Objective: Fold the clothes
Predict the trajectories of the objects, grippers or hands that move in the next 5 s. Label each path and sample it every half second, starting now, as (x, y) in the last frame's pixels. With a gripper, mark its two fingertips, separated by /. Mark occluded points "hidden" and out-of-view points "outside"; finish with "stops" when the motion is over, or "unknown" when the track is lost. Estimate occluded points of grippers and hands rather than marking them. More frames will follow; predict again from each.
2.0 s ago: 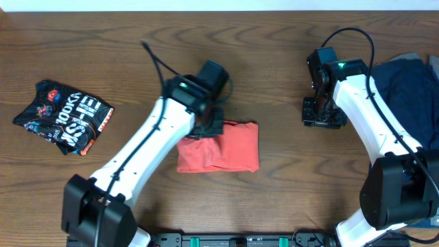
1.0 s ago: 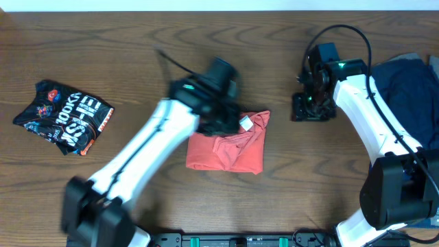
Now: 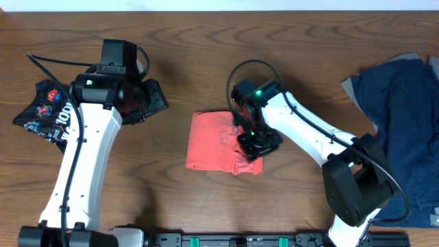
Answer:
red t-shirt: (226, 142) (226, 142) (226, 142) (226, 146) (230, 144) (232, 146) (235, 148) (237, 149) (189, 120) (109, 90) (67, 87)
robot's left gripper: (147, 109)/(165, 101) (152, 100)/(173, 92) (187, 103)/(207, 100) (185, 138)/(207, 137) (175, 153)/(197, 151) (184, 114)/(214, 110) (209, 128)/(232, 127) (234, 136)/(235, 136) (183, 106)/(184, 106) (87, 76)/(88, 75) (43, 83)/(44, 82)
robot's right gripper: (253, 161)/(265, 155) (270, 140)/(282, 138) (232, 148)/(244, 144) (255, 173)/(267, 170) (272, 129)/(287, 128) (276, 135)/(292, 133) (277, 137)/(293, 135) (279, 138)/(295, 136) (288, 137)/(303, 136) stops

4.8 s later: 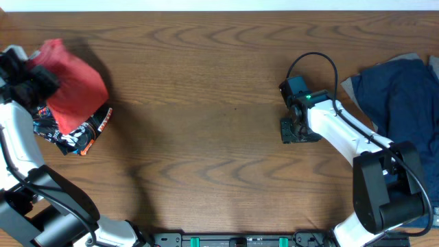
red t-shirt: (69, 85) (63, 90) (58, 102) (56, 106) stops
robot's left gripper: (52, 78)/(53, 78) (41, 84)/(42, 83) (23, 97)/(47, 77) (22, 99)/(48, 75) (71, 91)/(95, 73) (163, 115)/(191, 112) (156, 159)/(189, 156) (151, 171)/(184, 169) (130, 161)/(168, 164) stops
robot's right gripper: (289, 138)/(304, 137) (289, 137)/(305, 137) (289, 137)/(305, 137) (288, 136)/(305, 136) (273, 122)/(301, 127) (284, 132)/(313, 143) (285, 163)/(317, 174) (285, 153)/(316, 162) (315, 147)/(350, 154) (319, 154)/(355, 161) (324, 159)/(360, 168)

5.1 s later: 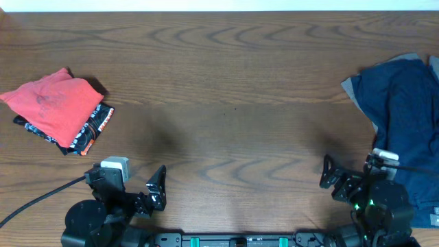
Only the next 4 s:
robot's left gripper: (127, 162)/(165, 166) (127, 162)/(165, 166) (127, 162)/(165, 166) (127, 162)/(165, 166) (127, 162)/(165, 166) (117, 172)/(154, 168) (111, 155)/(146, 148) (116, 139)/(152, 137) (116, 140)/(152, 138)
robot's right gripper: (327, 155)/(363, 163) (327, 142)/(366, 143) (319, 137)/(357, 135) stops

